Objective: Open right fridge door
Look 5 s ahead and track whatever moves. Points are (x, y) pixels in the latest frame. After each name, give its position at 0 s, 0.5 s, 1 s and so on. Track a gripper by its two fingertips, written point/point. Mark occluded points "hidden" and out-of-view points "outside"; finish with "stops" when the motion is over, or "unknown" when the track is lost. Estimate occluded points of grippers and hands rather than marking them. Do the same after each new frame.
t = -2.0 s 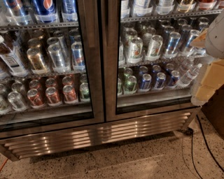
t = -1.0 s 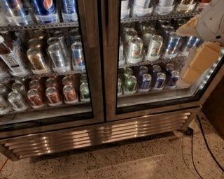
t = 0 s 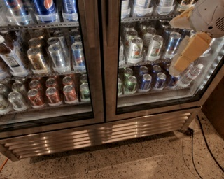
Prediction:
robot gripper: (170, 23)/(173, 73) (163, 19)/(160, 71) (155, 14)/(147, 69) (153, 14)/(148, 64) (134, 19)/(137, 55) (132, 19)/(134, 56) (121, 20)/(124, 59) (120, 19)/(123, 60) (120, 19)/(124, 60) (120, 19)/(125, 61) (121, 20)/(128, 66)

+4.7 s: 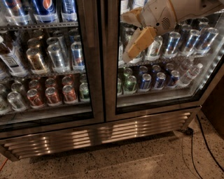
robot gripper: (120, 19)/(125, 61) (121, 21)/(130, 68) (118, 23)/(128, 69) (112, 25)/(124, 68) (107, 27)/(119, 66) (117, 19)/(124, 68) (122, 13)/(125, 68) (126, 12)/(127, 65) (135, 16)/(130, 59) (129, 17)/(128, 59) (111, 19)/(121, 58)

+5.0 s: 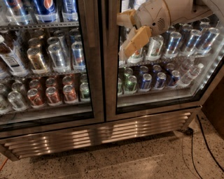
robot gripper: (111, 19)/(121, 58) (107, 19)/(121, 58) (105, 19)/(121, 57) (105, 20)/(121, 57) (105, 20)/(115, 53) (105, 21)/(107, 46) (105, 21)/(105, 41) (105, 22)/(105, 38) (104, 22)/(106, 37) (104, 23)/(106, 35) (103, 23)/(106, 32)

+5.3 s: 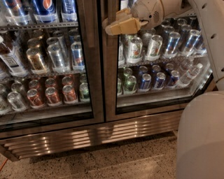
robot gripper: (103, 23)/(106, 30) (102, 23)/(105, 28) (100, 22)/(103, 26) (95, 21)/(98, 25) (93, 21)/(97, 24) (91, 20)/(95, 24) (89, 20)/(91, 24) (88, 20)/(91, 24) (88, 21)/(91, 25) (89, 19)/(92, 23) (90, 17)/(92, 21)

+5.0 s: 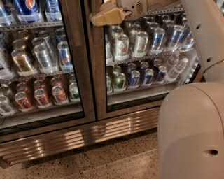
robot gripper: (90, 17)/(92, 21) (92, 16)/(94, 19) (92, 16)/(94, 19) (92, 15)/(95, 18) (92, 15)/(95, 18) (93, 14)/(95, 17) (94, 14)/(95, 17) (92, 14)/(94, 17) (87, 16)/(87, 19) stops

